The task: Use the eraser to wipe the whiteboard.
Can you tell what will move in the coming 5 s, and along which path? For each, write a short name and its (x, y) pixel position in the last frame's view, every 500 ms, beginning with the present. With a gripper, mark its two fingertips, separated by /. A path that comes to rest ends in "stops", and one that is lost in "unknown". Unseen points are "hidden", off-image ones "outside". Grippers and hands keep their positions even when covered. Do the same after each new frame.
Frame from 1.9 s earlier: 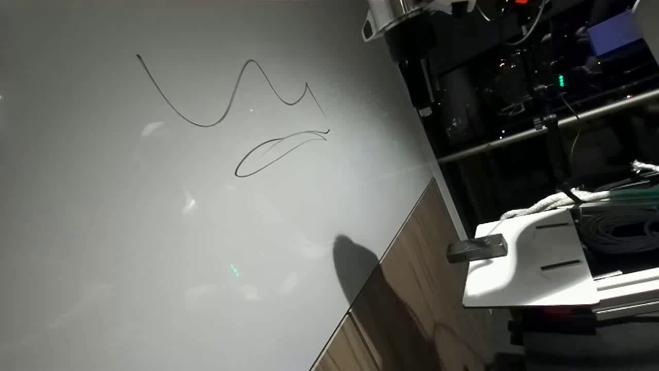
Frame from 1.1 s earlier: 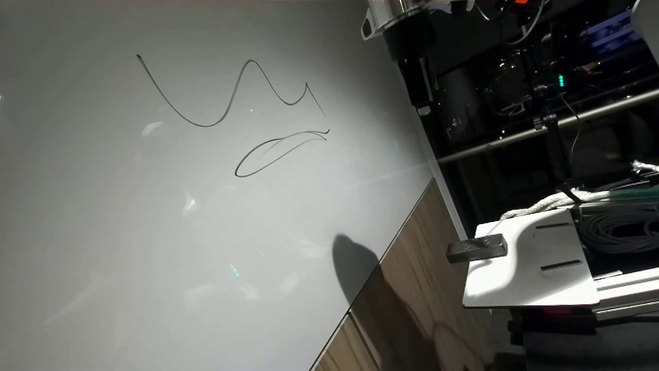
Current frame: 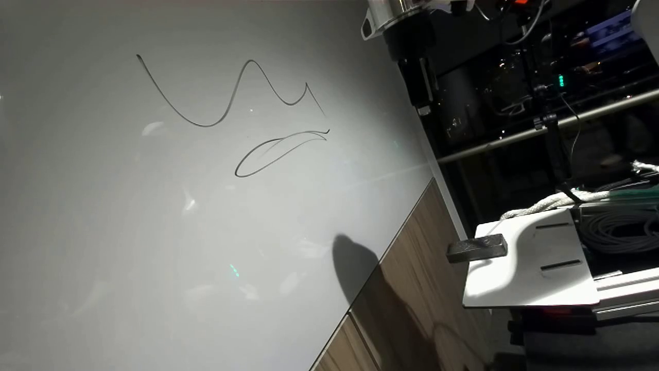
gripper: (434, 115)/(431, 127) (435, 116)/(432, 128) (447, 129)/(445, 144) (451, 148)/(447, 165) (458, 167)/(450, 184) (472, 192)/(466, 212) (487, 214)/(483, 236) (493, 220)/(491, 244) (495, 224)/(495, 248) (488, 223)/(486, 247) (481, 226)/(479, 250)

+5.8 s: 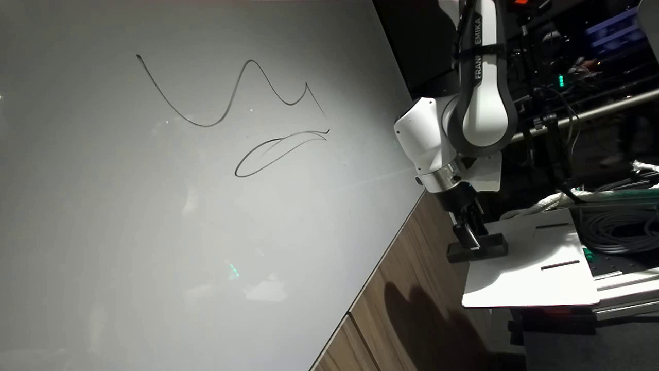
black eraser: (477, 248) (476, 248) (452, 242) (384, 196) (290, 123) (197, 51) (155, 38) (140, 55) (167, 76) (180, 94) (191, 112)
gripper: (483, 235)/(481, 254) (483, 239)/(483, 253) (463, 236)/(462, 250) (424, 203)/(424, 217) (326, 126)/(320, 135) (221, 38)/(204, 43) (167, 48)/(146, 54) (167, 63)/(147, 70) (190, 78)/(173, 87) (216, 111)/(202, 122) (218, 118)/(203, 131)

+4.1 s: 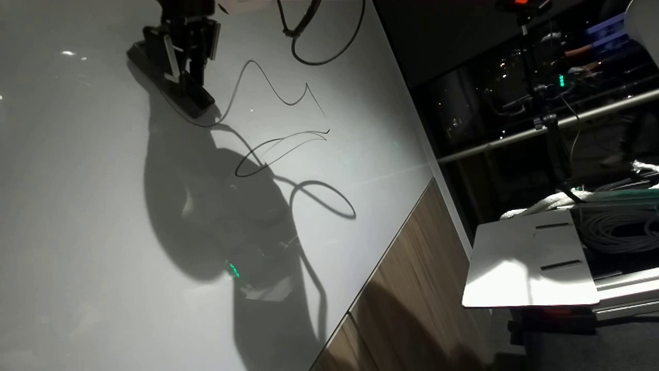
black eraser: (171, 79) (182, 97) (192, 114) (177, 98) (158, 77) (173, 79) (226, 108) (271, 110) (287, 77) (276, 66) (235, 95)
gripper: (196, 83)/(179, 93) (217, 113)/(202, 124) (217, 118)/(203, 131) (186, 67)/(169, 78) (171, 47)/(152, 56) (191, 95)/(175, 108) (244, 125)/(234, 139) (288, 111)/(280, 123) (305, 70)/(298, 80) (291, 64)/(283, 74) (253, 93)/(243, 105)

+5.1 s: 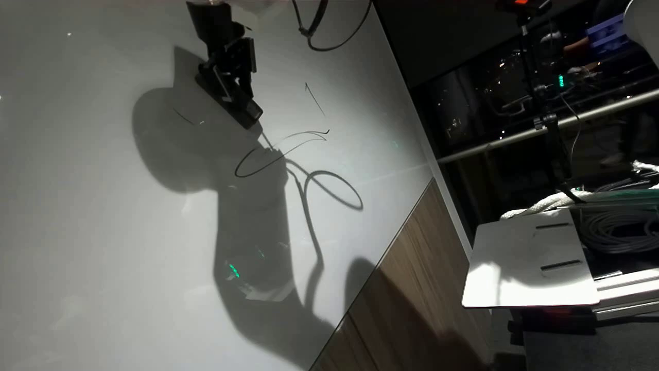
black eraser: (229, 99) (171, 138) (172, 139) (221, 103) (279, 66) (308, 65) (323, 74) (312, 68) (308, 70) (309, 80) (314, 95)
gripper: (247, 97)/(236, 109) (197, 133)/(182, 149) (189, 145)/(174, 162) (240, 101)/(229, 114) (293, 61)/(284, 72) (338, 60)/(331, 68) (333, 77)/(325, 85) (324, 68)/(315, 76) (318, 70)/(310, 78) (318, 81)/(310, 89) (330, 100)/(323, 107)

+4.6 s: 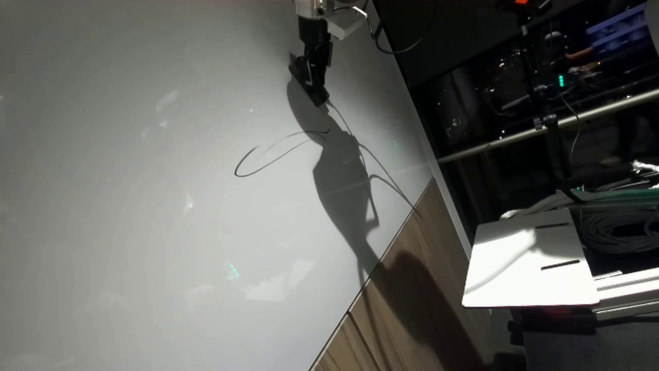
black eraser: (309, 82) (316, 98) (322, 113) (324, 127) (310, 131) (294, 143) (276, 160) (239, 183) (225, 198) (246, 177) (268, 157)
gripper: (320, 84)/(312, 92) (334, 104)/(326, 111) (345, 123)/(338, 131) (334, 127)/(327, 135) (323, 127)/(315, 135) (306, 143)/(297, 152) (292, 156)/(284, 168) (254, 179)/(244, 194) (242, 197)/(231, 214) (248, 204)/(239, 222) (273, 161)/(266, 175)

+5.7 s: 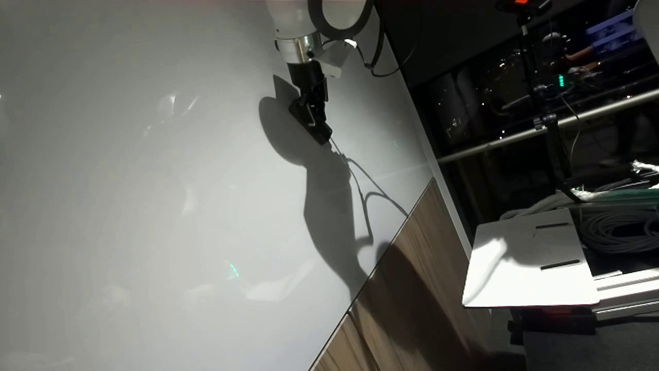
black eraser: (311, 123) (335, 111) (333, 115) (324, 116) (314, 115) (302, 101) (339, 113) (389, 132) (438, 151) (458, 171) (474, 191)
gripper: (321, 120)/(316, 131) (344, 110)/(339, 119) (344, 113)/(338, 123) (331, 121)/(325, 131) (325, 118)/(319, 128) (311, 97)/(305, 107) (324, 105)/(319, 115) (382, 120)/(380, 130) (446, 140)/(447, 150) (491, 160)/(493, 170) (489, 182)/(490, 191)

